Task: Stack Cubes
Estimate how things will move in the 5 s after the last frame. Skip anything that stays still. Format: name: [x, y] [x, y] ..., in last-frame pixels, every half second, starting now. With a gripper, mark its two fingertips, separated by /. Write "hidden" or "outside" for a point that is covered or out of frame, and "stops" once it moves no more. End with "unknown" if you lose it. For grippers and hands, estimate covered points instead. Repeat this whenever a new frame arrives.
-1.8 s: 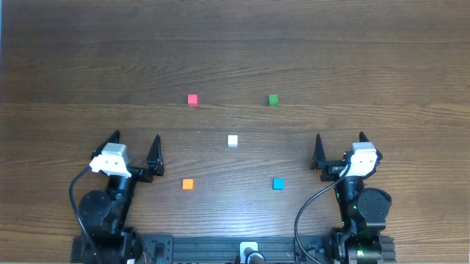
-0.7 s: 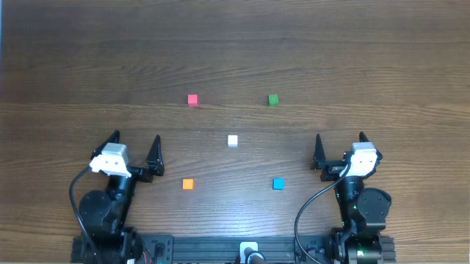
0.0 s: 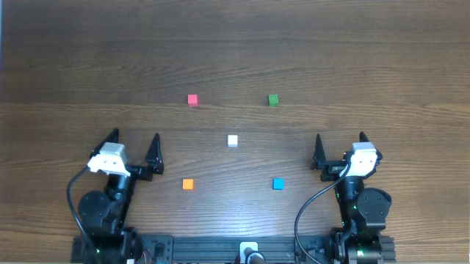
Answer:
robot's left gripper: [118, 130]/[156, 134] [150, 98]/[185, 101] [177, 99]/[210, 97] [179, 104]/[208, 102] [183, 103]/[204, 102] [187, 101]/[200, 100] [190, 102]/[197, 101] [219, 120]/[228, 120] [228, 138]/[237, 138] stops

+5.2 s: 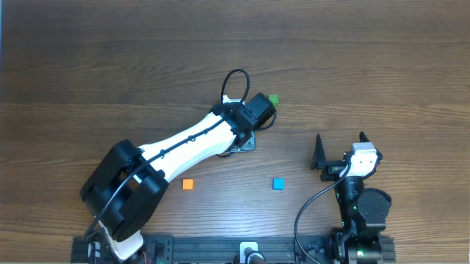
robot's left gripper: [229, 140]/[237, 139] [230, 139]/[238, 139] [230, 139]/[238, 139] [230, 139]/[237, 139] [229, 139]/[238, 139] [218, 141]/[248, 138] [212, 140]/[249, 138] [180, 181]/[213, 177] [178, 188]/[207, 184] [180, 185]/[207, 181] [180, 185]/[206, 183]

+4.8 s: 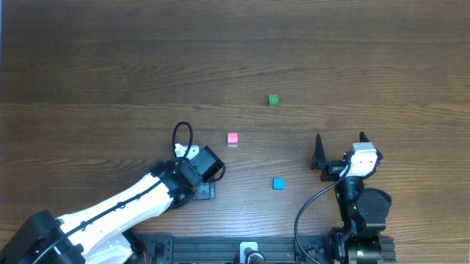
robot's left gripper: [180, 185]/[207, 182] [185, 185]/[202, 184] [190, 184]/[198, 183] [215, 153]/[224, 152] [231, 139]/[239, 138] [228, 135]/[236, 134] [228, 136]/[236, 135] [229, 137]/[237, 136] [224, 138]/[241, 136] [219, 128]/[253, 123] [134, 89]/[166, 69]

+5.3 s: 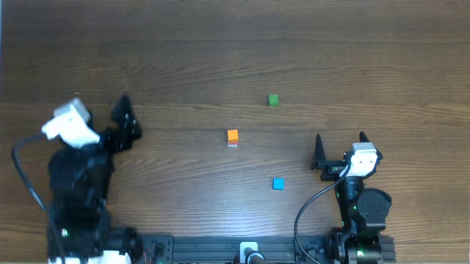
robot's left gripper: [88, 110]/[123, 97] [97, 118]/[135, 120] [106, 125]/[145, 129] [116, 131]/[154, 135] stops
robot's right gripper: [319, 136]/[359, 134] [319, 136]/[359, 134] [319, 136]/[359, 134] [319, 136]/[359, 134] [319, 136]/[359, 134] [319, 136]/[359, 134] [322, 132]/[361, 131] [311, 134]/[349, 128] [314, 94]/[353, 95] [257, 98]/[292, 95] [255, 99]/[288, 97]

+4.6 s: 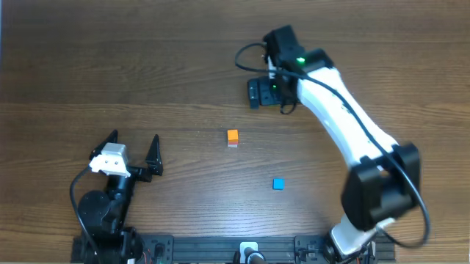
robot's right gripper: [253, 99]/[287, 96] [257, 99]/[289, 98] [262, 101]/[291, 100] [267, 102]/[285, 101] [272, 102]/[279, 101] [271, 103]/[276, 103] [245, 109]/[250, 108] [229, 130]/[235, 129] stops

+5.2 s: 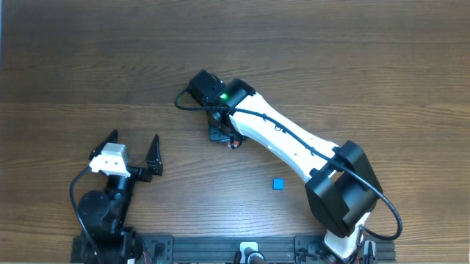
robot's right gripper: [229, 134]/[234, 133] [223, 136]/[239, 134] [214, 136]/[249, 132] [245, 154]/[284, 149] [260, 185]/[295, 183] [260, 185]/[292, 186] [267, 184]/[286, 185] [272, 184]/[281, 185] [276, 186]/[281, 186] [253, 131]/[259, 132] [236, 129]/[242, 129]

